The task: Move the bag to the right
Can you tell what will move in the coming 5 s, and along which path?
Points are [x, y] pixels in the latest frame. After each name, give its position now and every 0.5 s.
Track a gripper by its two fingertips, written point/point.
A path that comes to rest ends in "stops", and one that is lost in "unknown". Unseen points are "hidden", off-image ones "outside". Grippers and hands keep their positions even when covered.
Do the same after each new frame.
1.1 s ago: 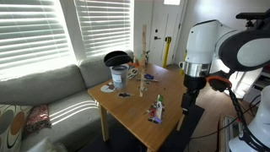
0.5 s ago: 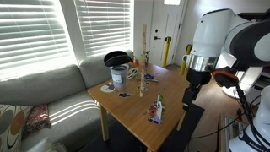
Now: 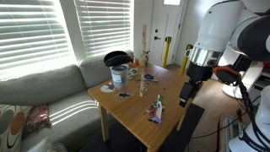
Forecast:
white, green and purple pouch bag: [159, 110] [159, 110] [159, 110] [159, 110] [159, 110] [168, 111] [185, 106] [186, 98] [187, 89] [188, 81] [190, 73]
gripper: [191, 97]/[182, 105] [179, 81]/[166, 80] [168, 84]/[153, 80] [164, 93]/[151, 91] [160, 99]/[154, 98] [166, 100]/[166, 100] [186, 95]/[186, 95] [187, 87]/[187, 87] [191, 74]/[191, 74] [192, 72]/[192, 72] [195, 60]/[194, 60]

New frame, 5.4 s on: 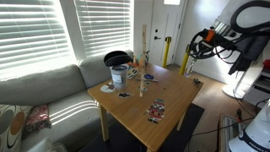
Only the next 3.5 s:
gripper: [194, 61]/[194, 61] [196, 61]/[196, 61] [195, 65]/[194, 65] [195, 66]/[194, 65] [195, 65]/[194, 64] [194, 65]/[193, 65] [195, 67]/[191, 65] [201, 58]/[192, 52]

